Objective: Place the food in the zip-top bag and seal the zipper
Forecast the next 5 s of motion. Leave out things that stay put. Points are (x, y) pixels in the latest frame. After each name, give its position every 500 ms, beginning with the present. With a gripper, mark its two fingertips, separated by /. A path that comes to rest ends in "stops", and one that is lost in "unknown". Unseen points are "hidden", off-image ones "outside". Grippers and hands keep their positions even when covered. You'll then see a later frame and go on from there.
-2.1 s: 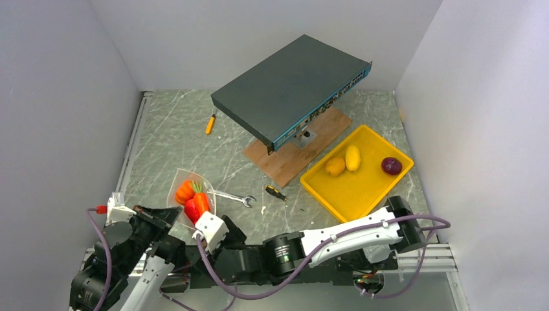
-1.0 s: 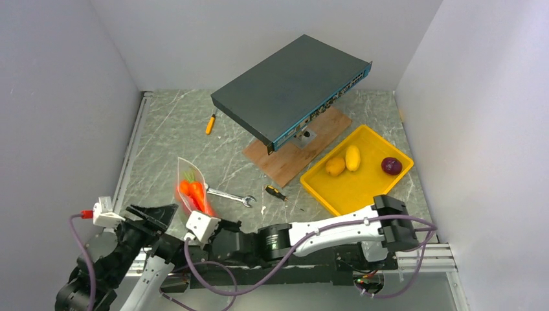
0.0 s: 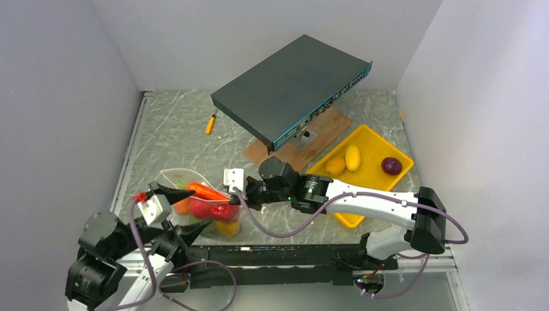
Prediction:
clear zip-top bag of toy food: (203, 204) (210, 211) (213, 212) (214, 214) (213, 216) (213, 216) (214, 220) (215, 222) (218, 224) stops
robot's left gripper: (195, 192)/(211, 219) (217, 180)/(227, 211) (229, 185)/(234, 204) (233, 192)/(236, 207) (233, 198)/(235, 201) (231, 197)/(233, 201) (230, 204)/(230, 204) (228, 205)/(228, 205) (227, 206)/(227, 206) (226, 196)/(231, 206) (235, 189)/(239, 199)
robot's right gripper: (229, 202)/(229, 201) (233, 205)/(233, 203) (237, 206)/(237, 204) (235, 203)/(235, 202) (234, 201)/(234, 200) (233, 199)/(233, 198) (235, 205)/(236, 191) (241, 209)/(242, 194) (235, 208)/(234, 201) (232, 207)/(232, 207) (232, 208)/(232, 208)

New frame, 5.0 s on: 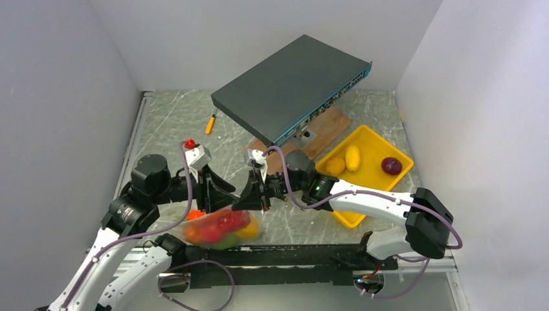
clear zip-top bag of toy food: (220, 226) (220, 225) (221, 224) (228, 222) (239, 217) (244, 213) (248, 212) (255, 214) (241, 224) stops
robot's left gripper: (235, 189)/(239, 199) (237, 196)/(239, 201) (236, 196)/(237, 197) (234, 198)/(234, 199) (226, 201)/(226, 202) (223, 203)/(224, 204) (220, 207)/(220, 208) (222, 210)/(222, 212) stops
robot's right gripper: (232, 208)/(232, 208) (232, 208)/(232, 208) (232, 207)/(232, 206) (242, 201)/(242, 201) (262, 187)/(262, 187) (276, 185)/(276, 185) (278, 189)/(279, 189) (242, 205)/(246, 182) (242, 216)/(244, 189) (231, 221)/(227, 203) (228, 212)/(228, 212)

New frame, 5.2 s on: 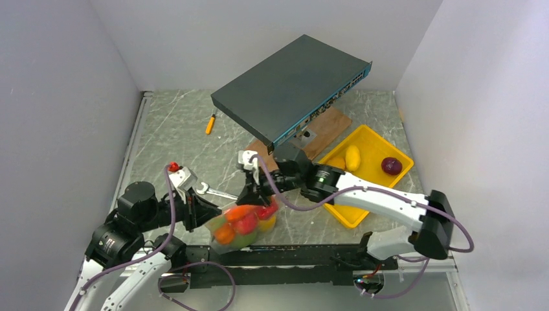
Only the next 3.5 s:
clear zip-top bag of toy food: (241, 223) (254, 212) (242, 209) (211, 203) (193, 195) (197, 192) (200, 189) (202, 187)
robot's left gripper: (219, 209)/(220, 210) (210, 200)/(218, 208) (162, 191)/(187, 197) (119, 205)/(142, 212) (111, 210)/(132, 215) (120, 209)/(141, 211) (119, 211)/(139, 214) (121, 196)/(141, 201)
robot's right gripper: (237, 202)/(237, 202) (249, 193)/(249, 193) (238, 196)/(238, 196) (185, 180)/(185, 180) (193, 154)/(193, 154) (182, 167)/(192, 155) (210, 166)/(228, 145) (318, 143)/(345, 128)

